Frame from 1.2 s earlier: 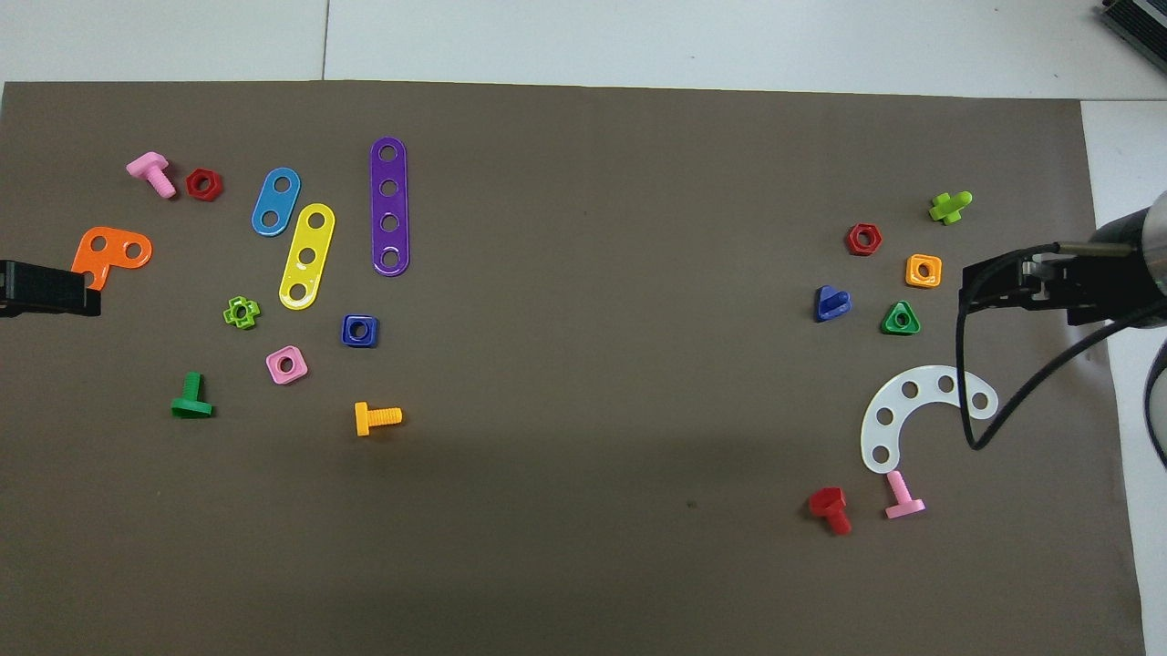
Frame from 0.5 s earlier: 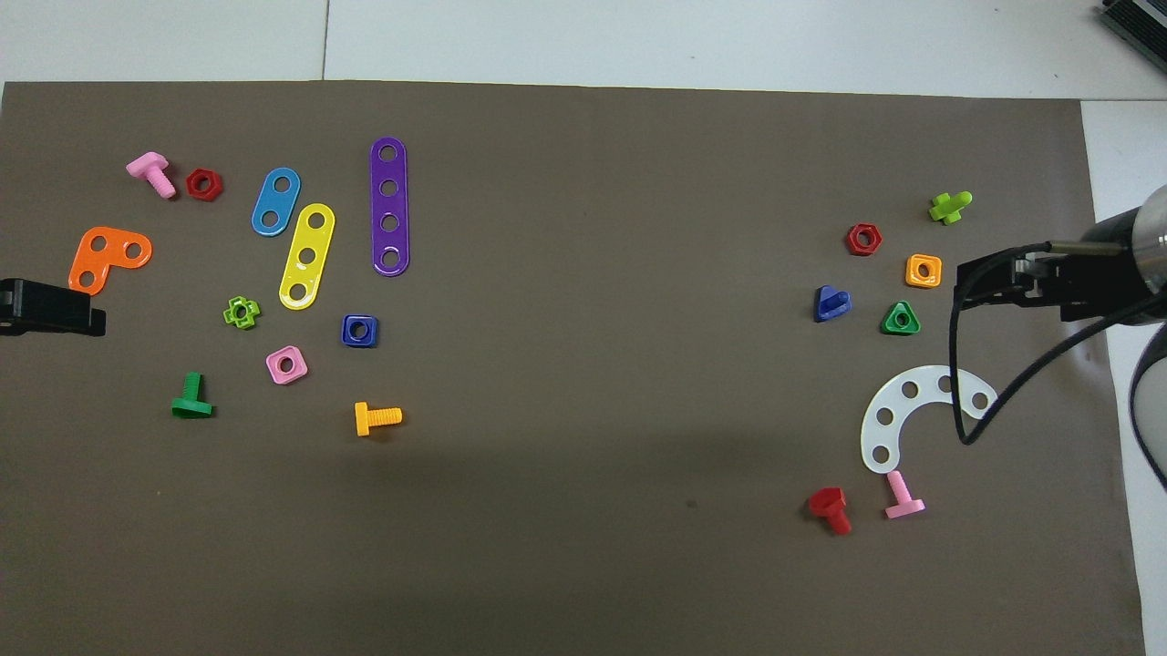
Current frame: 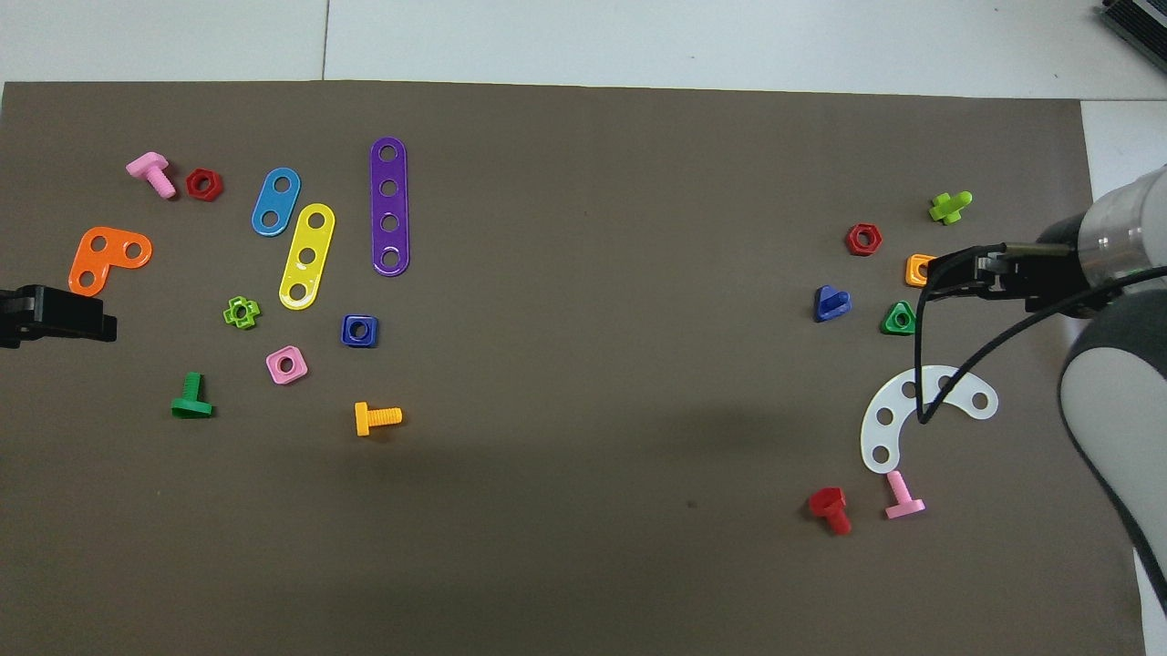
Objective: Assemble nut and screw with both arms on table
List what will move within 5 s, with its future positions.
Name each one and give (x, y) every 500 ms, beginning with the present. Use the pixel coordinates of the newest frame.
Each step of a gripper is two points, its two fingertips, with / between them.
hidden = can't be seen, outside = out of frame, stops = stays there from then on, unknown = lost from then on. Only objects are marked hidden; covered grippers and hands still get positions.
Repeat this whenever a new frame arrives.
blue square nut: (359, 330) (359, 330) (359, 330) (359, 330) (359, 330) (359, 330) (358, 330) (345, 313) (353, 285) (396, 275) (508, 303)
blue triangle-head screw: (831, 302) (831, 302) (831, 302) (831, 302) (829, 301) (761, 300) (689, 301) hidden hidden (580, 348) (580, 348)
robot's left gripper: (173, 315)/(93, 319) (314, 313)/(249, 316) (349, 333)/(289, 335) (367, 325)/(311, 327) (384, 324)/(330, 326) (380, 325)/(330, 323) (368, 322)/(338, 319) (341, 305)/(309, 302) (365, 275)/(333, 276) (431, 265)/(397, 268) (527, 286)/(494, 290)
robot's right gripper: (978, 293)/(895, 285) (914, 279)/(845, 271) (880, 285)/(820, 279) (862, 300)/(812, 296) (841, 299)/(827, 298) (787, 287)/(774, 286) (652, 313)/(639, 309) (603, 335)/(590, 331) (604, 345)/(569, 333) (722, 303)/(653, 275) (919, 297)/(839, 272)

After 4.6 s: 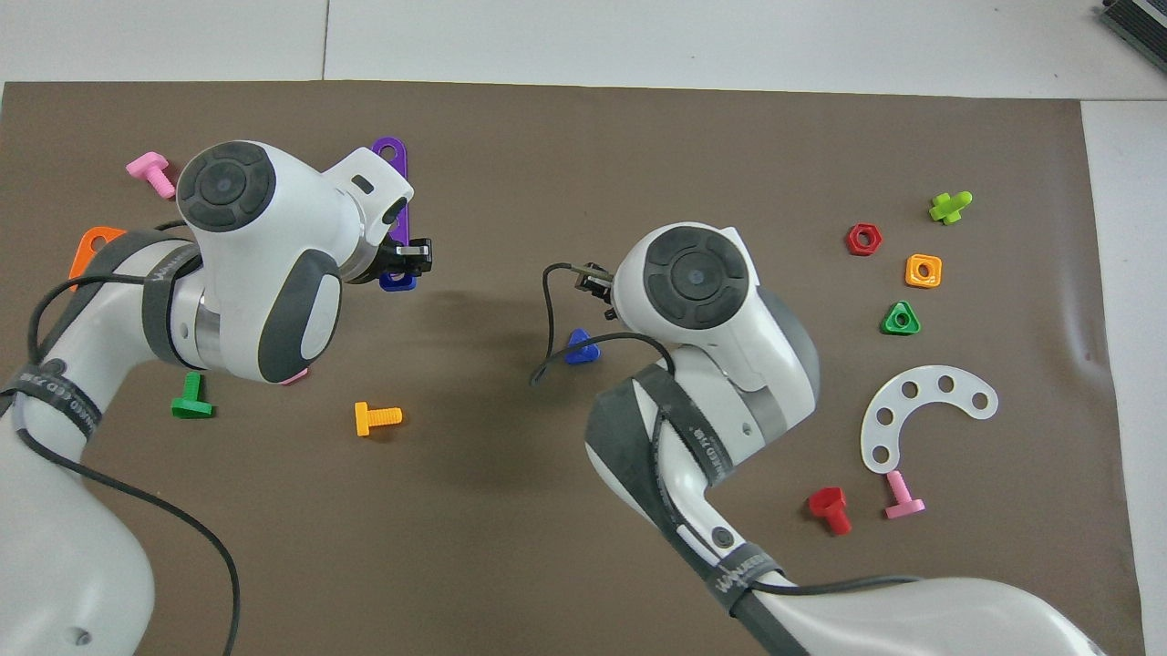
blue square nut: (397, 275) (523, 307) (565, 331) (582, 340) (578, 338) (579, 359) stops
robot's left gripper: (440, 266)/(406, 268) (538, 292)/(505, 296) (609, 333)/(577, 337) (587, 319)/(554, 324) (591, 326)/(559, 331) (593, 355)/(562, 358) (593, 353)/(562, 356) (594, 318)/(527, 330) (300, 231)/(216, 257) (63, 298)/outside (69, 287)/outside
robot's right gripper: (745, 299)/(675, 272) (940, 298)/(858, 273) (1064, 292)/(971, 278) (1099, 288)/(1000, 278) (1085, 316)/(987, 309) stops

